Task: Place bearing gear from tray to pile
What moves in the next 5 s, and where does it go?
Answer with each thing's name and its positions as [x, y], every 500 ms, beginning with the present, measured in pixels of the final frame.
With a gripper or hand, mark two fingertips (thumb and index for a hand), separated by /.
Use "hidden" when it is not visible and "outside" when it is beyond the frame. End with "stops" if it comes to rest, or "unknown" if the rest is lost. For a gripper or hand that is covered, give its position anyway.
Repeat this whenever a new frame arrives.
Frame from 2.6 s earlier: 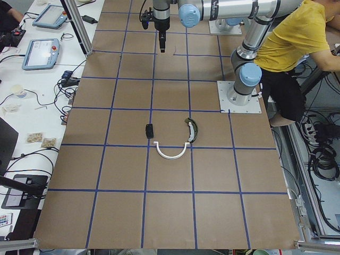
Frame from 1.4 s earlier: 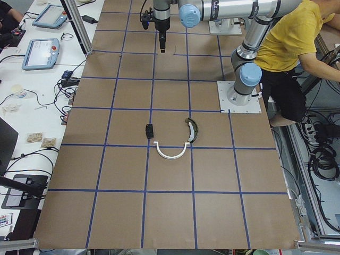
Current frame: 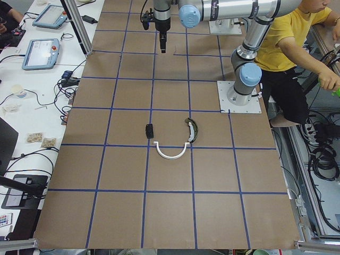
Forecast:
green-handled reacher tool: [337, 94] [319, 109] [302, 124] [287, 133] [279, 126] [280, 118] [280, 114] [280, 113] [279, 113] stops
hand on the left: [338, 88]/[334, 91] [324, 100]/[319, 103] [309, 111]/[305, 114] [295, 116]/[290, 119] [284, 100]/[281, 103] [294, 62]/[294, 65] [299, 45]/[301, 48] [301, 45]/[303, 48] [303, 45]/[305, 48] [291, 67]/[291, 71] [281, 87]/[277, 93]
hand on the right: [334, 37]/[337, 40] [314, 58]/[314, 61] [294, 78]/[291, 83] [281, 94]/[277, 99] [285, 95]/[284, 101] [283, 93]/[281, 99] [282, 92]/[279, 98] [282, 92]/[279, 98] [282, 92]/[279, 98] [281, 92]/[279, 99] [285, 88]/[284, 95]
robot's right gripper: outside outside outside outside outside [157, 17]/[156, 16] [165, 47]/[164, 46] [169, 59]/[168, 58] [162, 41]/[158, 34] [161, 5]/outside outside

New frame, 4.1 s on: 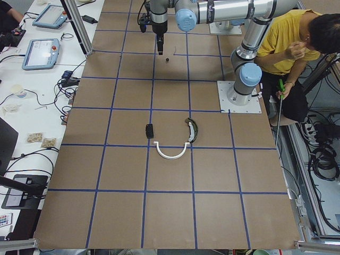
small black bearing gear: [167, 60] [167, 60] [167, 60] [167, 60] [167, 60] [166, 60] [164, 60] [165, 71] [168, 96] [171, 121] [172, 130]
green-handled reacher tool: [279, 113] [278, 113] [277, 112] [276, 113] [277, 117] [278, 120] [279, 121] [279, 121] [279, 121] [278, 120] [279, 117]
hand on the left: [303, 45]/[305, 48] [289, 70]/[288, 75] [280, 87]/[277, 93] [279, 88]/[275, 93] [279, 87]/[276, 92] [280, 87]/[276, 92] [280, 87]/[276, 92] [280, 87]/[276, 92] [280, 87]/[276, 92] [279, 87]/[276, 92] [282, 85]/[279, 90]
hand on the right: [282, 92]/[279, 98] [281, 92]/[279, 99] [288, 85]/[288, 91] [302, 72]/[304, 76] outside outside outside outside outside outside outside
robot's left gripper: [161, 55]/[161, 44] [164, 53]/[163, 43] [164, 55]/[162, 46] [166, 59]/[164, 51] [168, 63]/[166, 55] [168, 63]/[167, 58] [166, 61]/[165, 60] [156, 67]/[156, 66] [159, 97]/[159, 95] [172, 123]/[172, 122] [171, 133]/[171, 131]
robot's right gripper: [161, 35]/[157, 28] [162, 1]/outside outside outside outside outside outside outside outside outside outside

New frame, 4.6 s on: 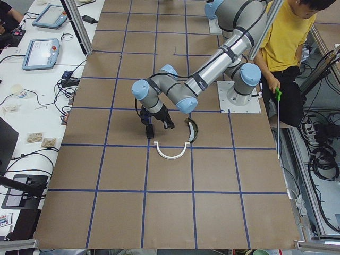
small black bearing gear: [172, 126] [171, 131] [171, 136] [170, 141] stops
green-handled reacher tool: [278, 120] [279, 116] [280, 112] [281, 107] [278, 104] [274, 101] [273, 104] [273, 108] [273, 112] [272, 111] [271, 108]
small white case: hidden hidden hidden hidden hidden [293, 66] [292, 66] [290, 67] [292, 69] [290, 75] [284, 82]
hand on the left: [279, 87]/[276, 92] [283, 84]/[279, 90] [287, 81]/[283, 87] [291, 78]/[286, 84] [285, 78]/[281, 85] [280, 79]/[276, 85] [276, 79]/[273, 86] [273, 80]/[270, 87] [271, 83]/[268, 88] [277, 82]/[274, 87] [285, 79]/[283, 84]
hand on the right: outside outside outside outside outside [291, 64]/[292, 70] [289, 65]/[290, 71] [288, 65]/[288, 71] [289, 67]/[290, 73] [288, 73]/[289, 78] [286, 79]/[285, 84]
robot's left gripper: [173, 127]/[173, 125] [171, 133]/[171, 131] [171, 136]/[170, 130] [167, 134]/[165, 122] [153, 120]/[153, 108] [144, 95]/[144, 83] [145, 69]/[146, 59] [156, 57]/[156, 48] [163, 59]/[163, 50] [165, 60]/[166, 52] [165, 59]/[166, 57]
robot's right gripper: outside outside [153, 5]/[152, 3] [157, 35]/[157, 33] [166, 53]/[167, 51] [161, 49]/[161, 44] [155, 16]/[154, 9] outside outside outside outside

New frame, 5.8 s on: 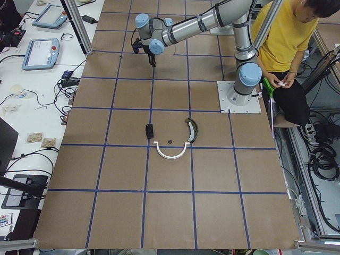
small black bearing gear: [154, 66] [153, 98] [156, 119] [162, 133] [165, 137] [167, 138] stops
robot's left gripper: [153, 69]/[153, 67] [150, 98]/[150, 95] [161, 125]/[161, 122] [166, 135]/[166, 132] [168, 138]/[168, 135] [169, 140]/[168, 133] [167, 137]/[165, 123] [152, 104]/[152, 91] [152, 62]/[154, 51] [160, 49]/[161, 37] [166, 49]/[166, 38]

